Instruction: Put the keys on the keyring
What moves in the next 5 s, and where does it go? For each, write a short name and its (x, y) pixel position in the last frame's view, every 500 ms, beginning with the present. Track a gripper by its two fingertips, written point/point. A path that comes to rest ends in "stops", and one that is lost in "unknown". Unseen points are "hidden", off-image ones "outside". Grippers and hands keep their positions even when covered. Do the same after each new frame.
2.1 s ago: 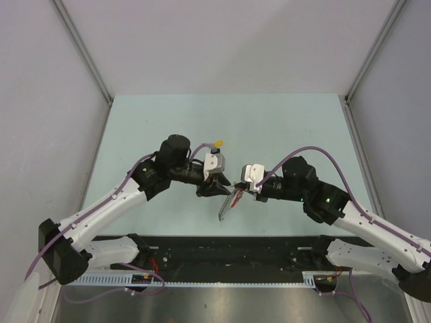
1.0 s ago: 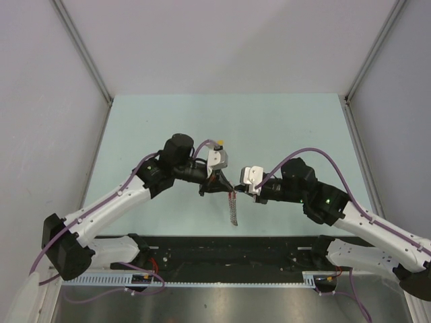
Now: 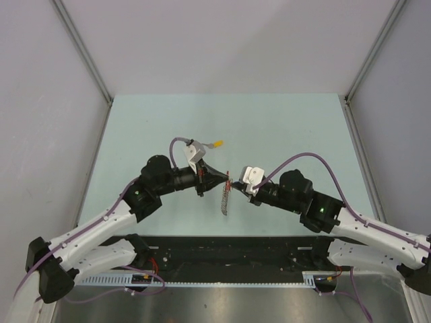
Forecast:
metal keyring holder with red handle: (226, 194) (228, 195) (229, 197) (231, 203) (233, 206) (233, 205) (233, 202) (234, 200) (233, 197) (229, 194) (226, 196)
robot's left gripper: (227, 176)/(227, 176) (223, 169)/(226, 173) (223, 169)/(227, 181) (227, 183)/(227, 193) (229, 186)/(229, 192) (229, 189)/(229, 189) (227, 184)/(227, 184) (228, 179)/(228, 179) (227, 179)/(227, 179) (223, 177)/(223, 178) (221, 174)/(225, 182)

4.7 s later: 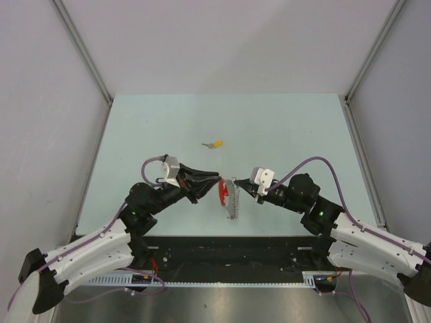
metal keyring holder with red handle: (229, 197) (225, 195) (240, 205) (238, 208) (235, 210) (232, 212) (229, 213) (228, 211) (227, 210) (229, 211) (234, 208)
key with blue tag: (236, 188) (239, 193) (242, 196) (240, 197) (238, 198) (237, 200) (236, 201) (234, 201) (234, 201) (237, 200) (239, 200)
robot's left gripper: (219, 173)/(220, 176) (223, 172)/(226, 183) (224, 184)/(223, 198) (228, 188)/(226, 198) (227, 187)/(226, 199) (225, 186)/(224, 197) (228, 194)/(227, 202) (230, 194)/(228, 202) (230, 199)/(230, 201) (231, 198)/(231, 198) (231, 194)/(231, 194)
robot's right gripper: (234, 182)/(234, 182) (235, 185)/(235, 185) (234, 192)/(234, 192) (232, 194)/(232, 194) (232, 194)/(232, 194) (231, 195)/(231, 195) (230, 197)/(230, 197) (229, 198)/(229, 198) (228, 198)/(228, 198) (236, 196)/(236, 196) (237, 196)/(237, 196)

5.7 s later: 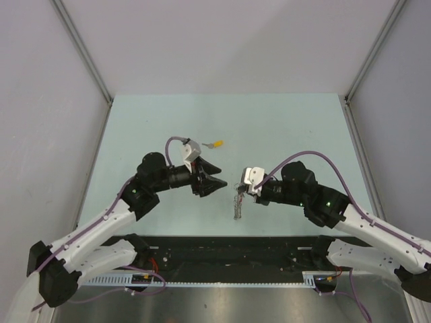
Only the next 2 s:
metal keyring holder with red handle: (238, 202) (252, 169) (263, 147) (268, 158) (269, 159)
key with blue tag: (241, 193) (258, 160) (269, 150) (273, 179) (273, 183)
robot's left gripper: (221, 171)/(227, 182) (163, 155)/(185, 165) (146, 161)/(170, 167) (135, 164)/(160, 167) (119, 172)/(144, 169)
robot's right gripper: (238, 188)/(238, 188) (257, 151)/(257, 151) (269, 138)/(269, 138) (280, 167)/(290, 165) (299, 164)/(323, 163)

